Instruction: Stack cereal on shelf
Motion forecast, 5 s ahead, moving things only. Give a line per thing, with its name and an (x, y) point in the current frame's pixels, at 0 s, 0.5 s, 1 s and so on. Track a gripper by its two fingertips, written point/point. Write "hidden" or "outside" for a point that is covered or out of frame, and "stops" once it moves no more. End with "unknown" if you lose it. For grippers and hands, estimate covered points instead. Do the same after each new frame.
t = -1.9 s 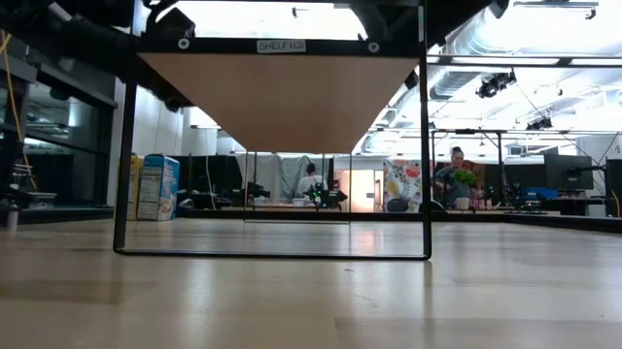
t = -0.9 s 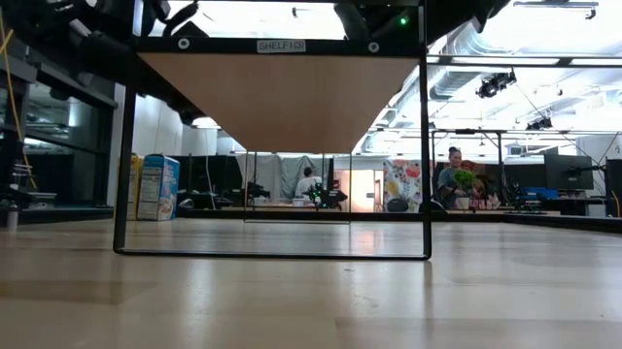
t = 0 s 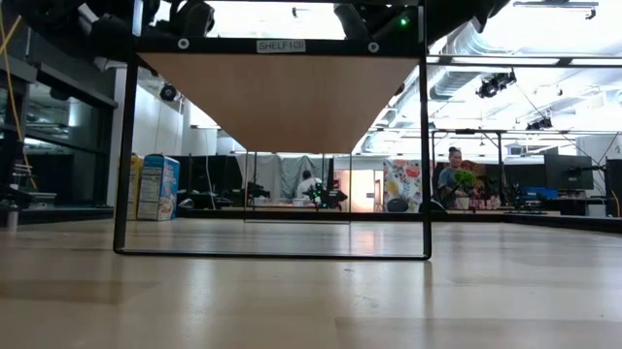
yellow Corn Pops cereal box: hidden (278, 68) (280, 58) (294, 52) (298, 51) (301, 49) (300, 48) (300, 50) (302, 53) (303, 54) hidden
robot's left gripper: (261, 66)/(261, 66) (273, 41)/(273, 41) (284, 32)/(284, 32) (295, 11)/(295, 11) outside outside (247, 40)/(247, 40) (286, 69)/(286, 69) (303, 84)/(303, 84) (310, 83)/(310, 83) (319, 63)/(319, 63)
robot's right gripper: (323, 92)/(323, 92) (319, 85)/(319, 85) (317, 79)/(317, 79) (316, 78)/(316, 78) (316, 78)/(316, 78) (335, 73)/(335, 73) (339, 80)/(339, 80) (330, 80)/(330, 80) (329, 81)/(329, 81) (334, 83)/(334, 83) (341, 95)/(341, 95)

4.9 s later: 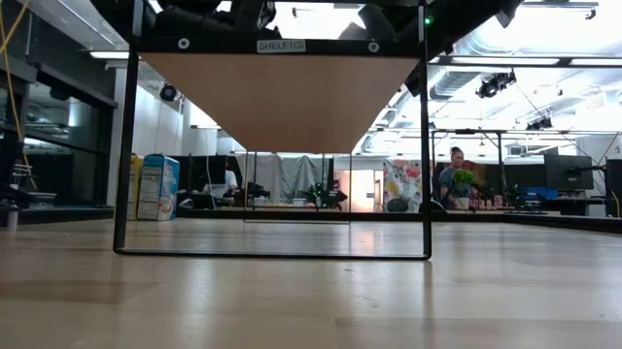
robot's left gripper: (320, 61)/(320, 61) (316, 75)/(316, 75) (318, 69)/(318, 69) (318, 70)/(318, 70) (315, 77)/(315, 77) (310, 83)/(310, 83) (303, 68)/(303, 68) stops
robot's right gripper: (341, 96)/(341, 96) (343, 79)/(343, 79) (348, 83)/(348, 83) (347, 84)/(347, 84) (358, 77)/(361, 80) outside/(365, 16) (329, 24)/(354, 36) (331, 24)/(361, 35) (330, 21)/(361, 36) (324, 42)/(356, 52) (330, 45)/(352, 50)

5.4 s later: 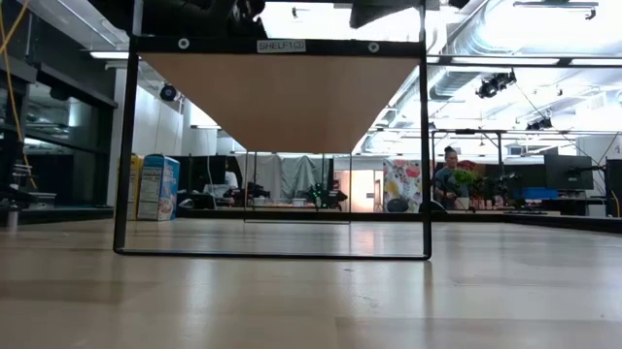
yellow Corn Pops cereal box: hidden (424, 203) (424, 203) (424, 203) (424, 203) (439, 203) (459, 204) (478, 204) (482, 205) stops
robot's left gripper: (303, 58)/(303, 58) (301, 38)/(301, 38) outside outside stops
robot's right gripper: (352, 27)/(353, 27) (385, 3)/(386, 3) (466, 96)/(479, 95) (413, 140)/(436, 158) (414, 160)/(415, 161) (422, 179)/(422, 179) (470, 159)/(470, 159) (456, 134)/(469, 140) (476, 159)/(503, 157) (494, 200)/(520, 194) (496, 205)/(512, 200)

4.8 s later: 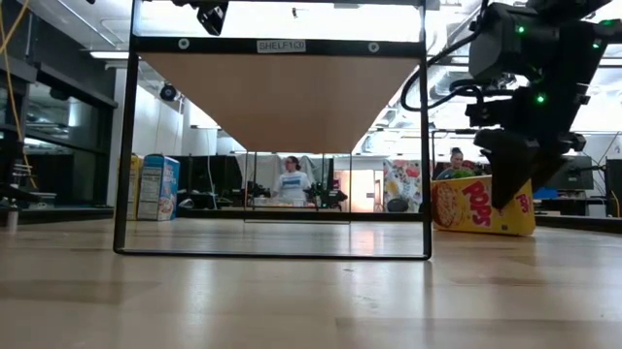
yellow Corn Pops cereal box: (482, 205) (483, 195) (453, 54) hidden hidden hidden hidden hidden hidden hidden hidden
robot's right gripper: (495, 206)/(518, 200) (498, 196)/(507, 193) (466, 57)/(472, 63) outside outside outside outside outside outside outside outside

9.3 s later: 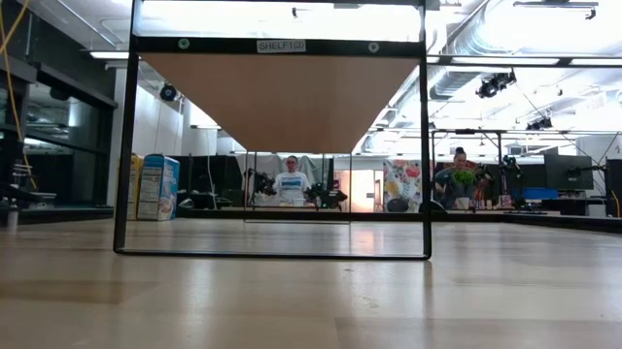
yellow Corn Pops cereal box: hidden hidden hidden hidden hidden hidden hidden (344, 0) (369, 10) (362, 2) (336, 28)
robot's right gripper: outside outside outside outside outside outside outside outside (386, 6)/(382, 16) (361, 5)/(361, 21) (339, 49)/(350, 55)

